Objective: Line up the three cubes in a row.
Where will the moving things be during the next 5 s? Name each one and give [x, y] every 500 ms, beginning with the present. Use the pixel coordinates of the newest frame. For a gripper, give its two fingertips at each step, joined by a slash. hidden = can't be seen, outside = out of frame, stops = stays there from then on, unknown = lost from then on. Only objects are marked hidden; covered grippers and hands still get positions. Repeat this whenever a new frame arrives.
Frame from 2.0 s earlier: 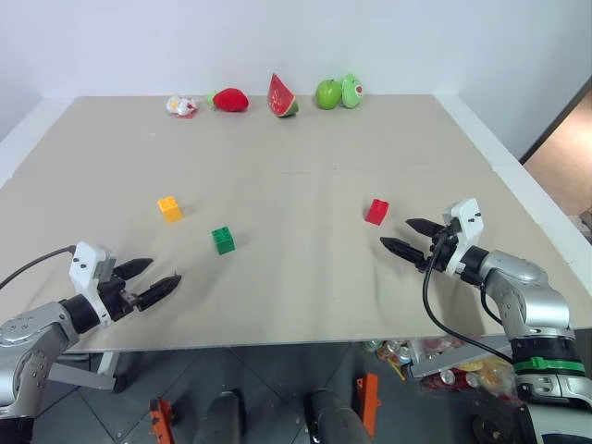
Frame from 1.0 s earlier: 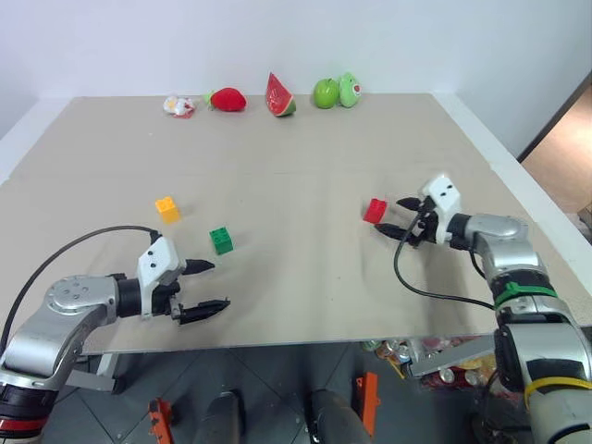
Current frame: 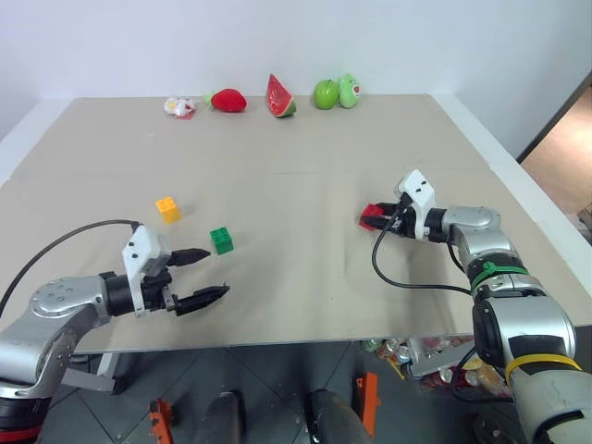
red cube: [371, 216] [351, 234] [350, 261] [360, 258] [356, 261] [357, 264] [355, 264] [358, 265] [360, 265] [361, 266] [365, 267]
green cube: [221, 241] [224, 240] [224, 239] [226, 239] [224, 239] [224, 239] [222, 239] [224, 239] [226, 238] [229, 238] [243, 241]
yellow cube: [167, 209] [171, 208] [171, 208] [174, 207] [171, 208] [172, 208] [169, 209] [172, 208] [175, 207] [175, 206] [180, 205]
left gripper: [211, 253]/[229, 288] [228, 240]/[247, 277] [240, 236]/[258, 274] [238, 235]/[256, 272] [233, 233]/[252, 269] [223, 233]/[243, 267] [203, 245]/[222, 277] [195, 244]/[216, 274] [204, 228]/[226, 254] [220, 224]/[239, 247] [240, 237]/[253, 249]
right gripper: [374, 205]/[361, 218] [352, 219]/[342, 238] [347, 247]/[341, 267] [356, 245]/[352, 265] [353, 247]/[349, 267] [358, 245]/[356, 268] [384, 223]/[382, 255] [371, 180]/[367, 221] [346, 215]/[342, 253] [350, 217]/[345, 255] [364, 228]/[357, 266]

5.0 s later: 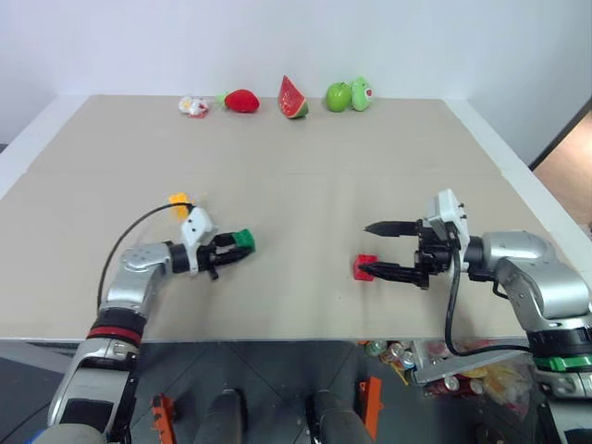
green cube: [243, 241] [303, 253] [304, 264] [307, 264] [309, 263] [303, 264] stops
yellow cube: [180, 205] [177, 206] [178, 206] [178, 206] [177, 206] stops
left gripper: [240, 237]/[253, 249] [302, 244]/[310, 264] [302, 254]/[311, 273] [305, 254]/[313, 273] [303, 253]/[311, 275] [275, 250]/[281, 283] [223, 235]/[238, 258] [171, 221]/[196, 233] [154, 212]/[182, 219] [163, 207]/[189, 214] [167, 206]/[188, 211]
right gripper: [364, 228]/[357, 266] [396, 223]/[386, 259] [387, 224]/[377, 264] [383, 221]/[374, 261] [383, 218]/[373, 259] [374, 214]/[364, 253] [336, 208]/[325, 248] [299, 203]/[286, 244] [284, 200]/[269, 241] [284, 198]/[268, 238] [286, 196]/[269, 236]

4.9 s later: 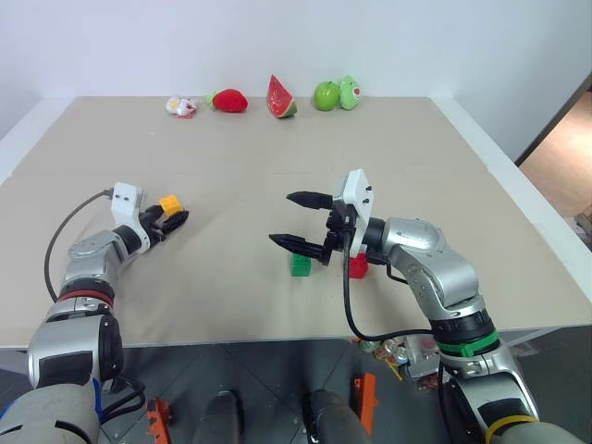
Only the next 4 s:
yellow cube: [171, 207] [177, 204] [226, 237] [248, 245] [253, 250] [253, 255] [252, 258] [248, 260] [247, 261]
left gripper: [166, 206]/[188, 212] [171, 205]/[189, 210] [222, 232]/[236, 248] [245, 241]/[259, 257] [251, 246]/[265, 262] [251, 251]/[264, 267] [249, 253]/[262, 269] [236, 260]/[249, 286] [212, 272]/[224, 306]
right gripper: [286, 196]/[268, 236] [288, 197]/[270, 237] [343, 212]/[331, 253] [370, 229]/[362, 271] [376, 232]/[369, 274] [375, 229]/[368, 272] [375, 227]/[368, 270] [379, 224]/[371, 267] [385, 221]/[377, 264]

